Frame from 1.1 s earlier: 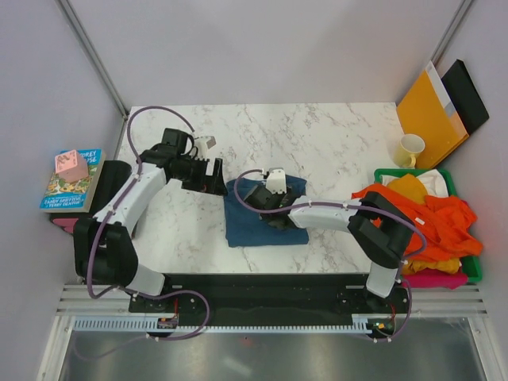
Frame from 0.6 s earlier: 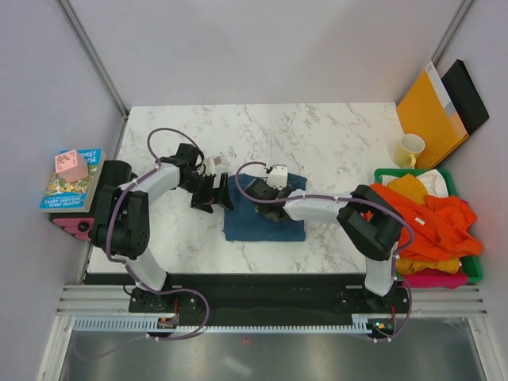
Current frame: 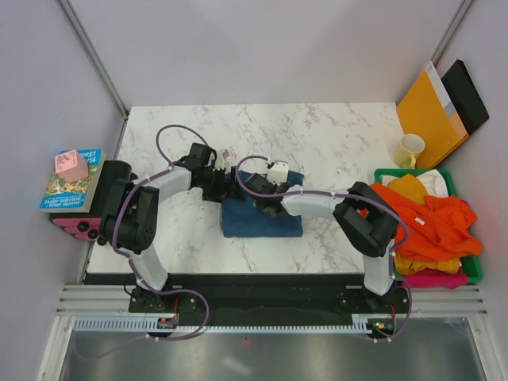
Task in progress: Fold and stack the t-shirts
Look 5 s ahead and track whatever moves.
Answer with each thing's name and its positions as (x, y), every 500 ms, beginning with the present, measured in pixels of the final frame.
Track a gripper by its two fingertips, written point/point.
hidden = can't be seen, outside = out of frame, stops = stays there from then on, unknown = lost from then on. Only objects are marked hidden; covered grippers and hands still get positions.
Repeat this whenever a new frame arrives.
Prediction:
folded blue t-shirt: (262, 205) (263, 206) (262, 206) (261, 203) (258, 199) (258, 199) (257, 200) (255, 203) (235, 199) (214, 176) (196, 149)
robot's left gripper: (224, 201)/(243, 199) (226, 202)/(246, 200) (227, 215)/(247, 212) (227, 205)/(247, 201) (226, 193)/(247, 190) (220, 203)/(241, 200) (225, 208)/(236, 206) (233, 210)/(233, 210) (204, 200)/(204, 200) (190, 175)/(190, 175) (174, 145)/(174, 145)
robot's right gripper: (262, 201)/(278, 203) (261, 200)/(277, 203) (261, 201)/(277, 203) (258, 197)/(274, 200) (257, 197)/(272, 200) (250, 196)/(266, 199) (248, 191)/(264, 193) (248, 186)/(264, 189) (251, 193)/(267, 195) (252, 194)/(268, 195) (255, 193)/(272, 194)

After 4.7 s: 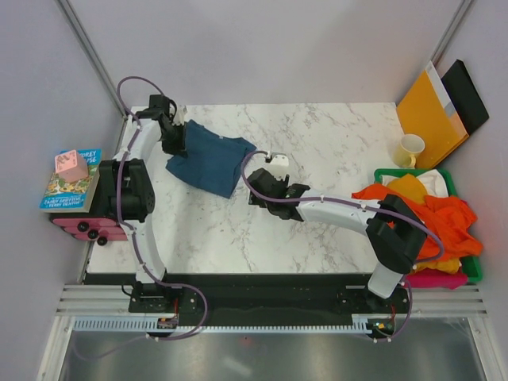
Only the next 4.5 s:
folded blue t-shirt: (210, 158) (183, 140) (170, 137) (161, 138) (155, 138) (151, 138) stops
robot's left gripper: (185, 156)/(185, 156) (160, 139)/(160, 139) (145, 134)/(145, 134) (134, 142)/(134, 142) (124, 139)/(142, 141) (135, 123)/(160, 123) (180, 176)/(201, 180) (174, 187)/(197, 192) (183, 190)/(205, 198) (172, 176)/(196, 180)
robot's right gripper: (254, 194)/(271, 196) (257, 193)/(274, 195) (257, 194)/(274, 195) (259, 197)/(276, 198) (259, 199)/(276, 200) (257, 198)/(274, 199) (270, 201)/(288, 202) (281, 203)/(300, 203) (300, 199)/(320, 201) (297, 200)/(318, 202)

